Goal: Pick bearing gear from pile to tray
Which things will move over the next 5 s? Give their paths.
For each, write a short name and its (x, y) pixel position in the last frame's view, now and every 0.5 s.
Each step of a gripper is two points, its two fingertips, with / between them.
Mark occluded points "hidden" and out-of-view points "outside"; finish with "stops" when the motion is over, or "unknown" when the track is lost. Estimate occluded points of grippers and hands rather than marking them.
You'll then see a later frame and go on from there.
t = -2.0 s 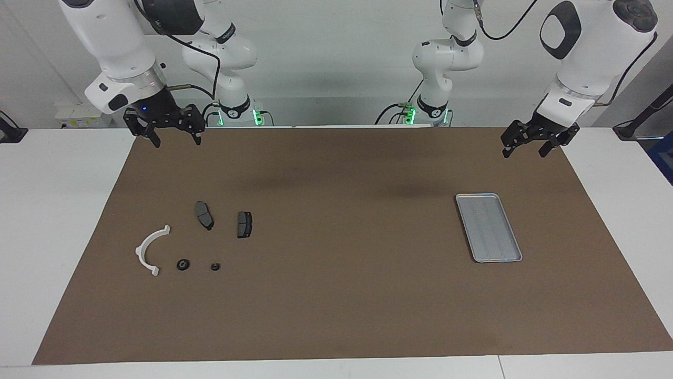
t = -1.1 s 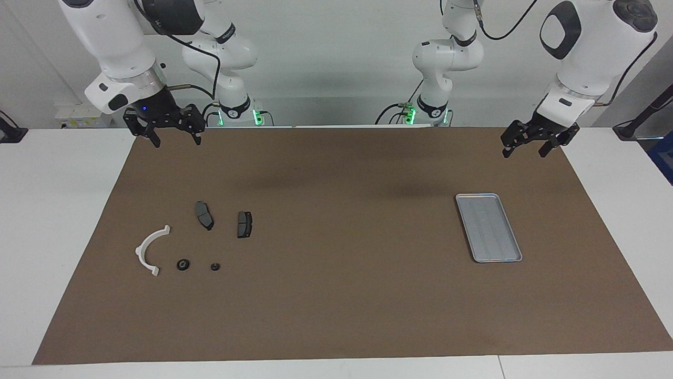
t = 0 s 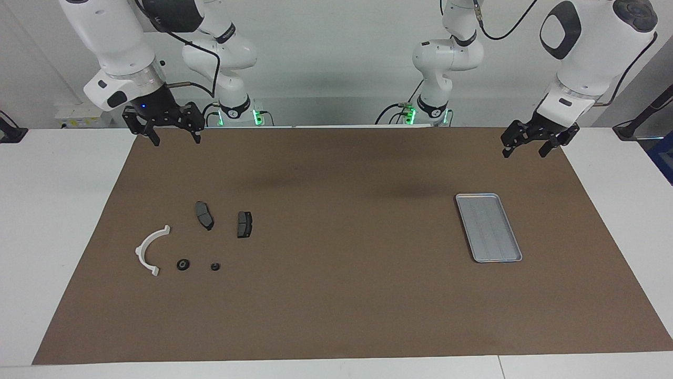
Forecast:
robot's right gripper: (159, 143)/(197, 141) (158, 143)/(195, 141) (153, 144)/(191, 142) (151, 144)/(189, 143) (152, 152)/(190, 152) (165, 176)/(199, 180) (177, 204)/(209, 211) (185, 227)/(214, 235) (189, 236)/(216, 247) (194, 251)/(220, 264) (199, 257)/(224, 270)

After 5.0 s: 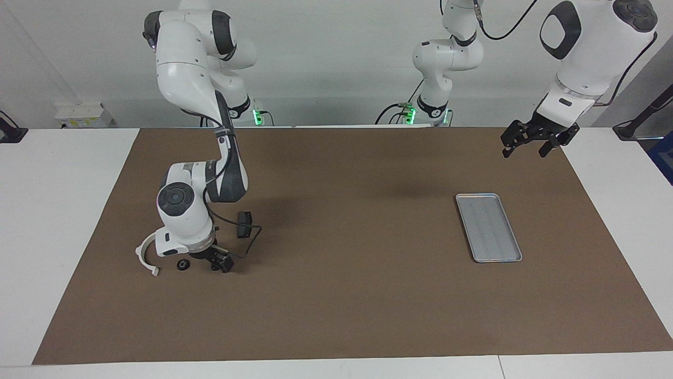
small black bearing gear: (216, 266) (216, 266) (216, 266) (216, 266) (216, 266) (216, 266) hidden hidden hidden (277, 214) (314, 208)
robot's right gripper: (199, 257)/(224, 270) (201, 264)/(222, 275) (207, 266)/(226, 275) (209, 266)/(227, 276) (208, 264)/(227, 274) (211, 266)/(224, 273) (215, 268)/(221, 271) (211, 264)/(218, 267) (217, 236)/(225, 239) (269, 211)/(277, 214) (309, 203)/(316, 207)

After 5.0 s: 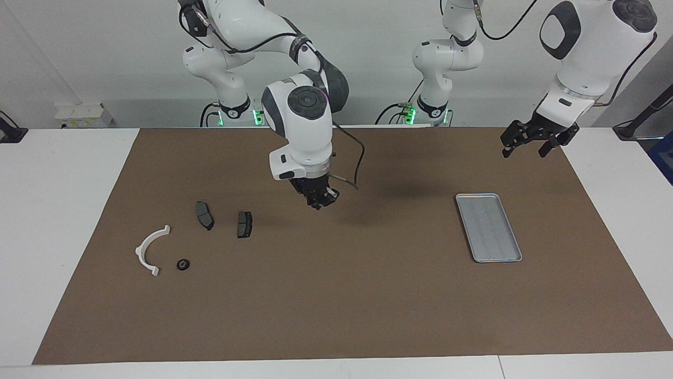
small black bearing gear: (318, 207) (342, 212) (353, 215) stops
robot's left gripper: (508, 155)/(541, 154) (522, 159)/(555, 157) (526, 167)/(559, 164) (519, 166)/(551, 163) (514, 169)/(545, 166) (515, 171)/(545, 166) (507, 172)/(537, 168) (444, 188)/(474, 183) (397, 196)/(427, 191) (358, 212)/(386, 206) (344, 215)/(371, 209)
robot's right gripper: (311, 204)/(318, 207) (337, 209)/(344, 212) (351, 215)/(358, 217) (348, 216)/(355, 218) (348, 216)/(355, 218) (336, 209)/(363, 216) (305, 217)/(335, 225) (249, 219)/(283, 223) (190, 228)/(225, 230) (163, 238)/(197, 242) (159, 254)/(192, 259)

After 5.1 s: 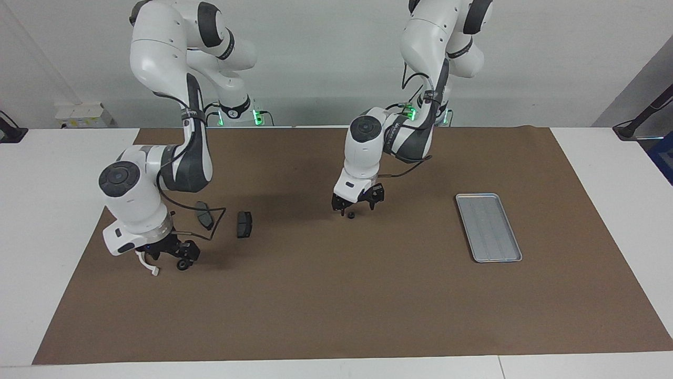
small black bearing gear: (351, 215) (351, 215) (351, 215) (351, 215) (352, 215) (362, 217) (372, 220) (449, 210) (531, 199) (507, 207) (493, 211)
larger black bearing gear: (183, 264) (183, 264) (183, 264) (183, 264) (183, 264) (185, 265) (186, 266) (187, 263) (188, 257) (193, 233) (211, 194)
robot's left gripper: (343, 215)/(370, 209) (340, 215)/(366, 210) (336, 212)/(362, 208) (336, 213)/(362, 209) (340, 217)/(364, 213) (350, 217)/(356, 216) (363, 221)/(370, 219) (459, 205)/(467, 203) (533, 200)/(541, 200) (507, 210)/(514, 210) (492, 211)/(499, 212)
robot's right gripper: (158, 257)/(190, 263) (166, 261)/(196, 269) (168, 265)/(196, 273) (168, 265)/(195, 274) (172, 265)/(196, 274) (173, 262)/(196, 271) (180, 265)/(192, 269) (181, 264)/(191, 268) (181, 255)/(191, 259) (184, 231)/(195, 234) (201, 191)/(214, 194)

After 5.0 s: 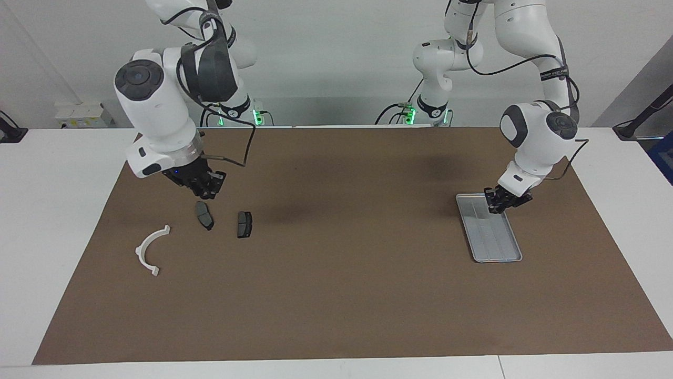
larger black bearing gear: (208, 195) (257, 174) (312, 161) (342, 177) (349, 193) (355, 201) (354, 206) stops
robot's left gripper: (492, 211)/(499, 212) (484, 211)/(491, 211) (481, 210)/(488, 210) (479, 210)/(486, 211) (473, 209)/(496, 210) (471, 211)/(499, 211) (468, 211)/(495, 212) (468, 211)/(495, 212) (465, 212)/(492, 212) (407, 208)/(434, 205) (359, 194)/(385, 190)
robot's right gripper: (200, 193)/(212, 196) (252, 172)/(265, 175) (305, 160)/(317, 163) (335, 178)/(346, 180) (339, 193)/(349, 196) (350, 202)/(360, 205) (350, 208)/(359, 210) (349, 208)/(359, 211) (332, 206)/(359, 214) (301, 191)/(332, 198) (220, 183)/(256, 184)

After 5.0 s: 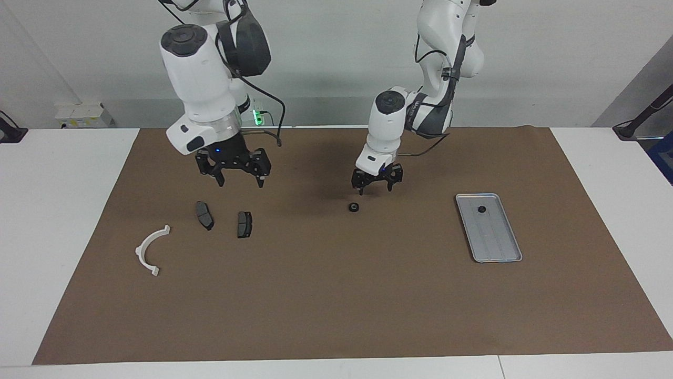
larger black bearing gear: (353, 207) (353, 207) (353, 207) (353, 207) (353, 207) (353, 207) (354, 208) (383, 213) (451, 218) (509, 221) (501, 231)
robot's left gripper: (361, 194)/(387, 190) (344, 202)/(370, 198) (340, 206)/(366, 202) (342, 208)/(368, 204) (343, 210)/(367, 206) (346, 212)/(365, 208) (349, 212)/(359, 211) (371, 219)/(382, 216) (455, 220)/(467, 219) (517, 223)/(529, 222) (499, 234)/(510, 234)
robot's right gripper: (224, 184)/(260, 185) (155, 182)/(195, 180) (143, 181)/(182, 179) (140, 181)/(180, 179) (145, 180)/(184, 178) (146, 156)/(187, 153) (144, 147)/(185, 144) stops

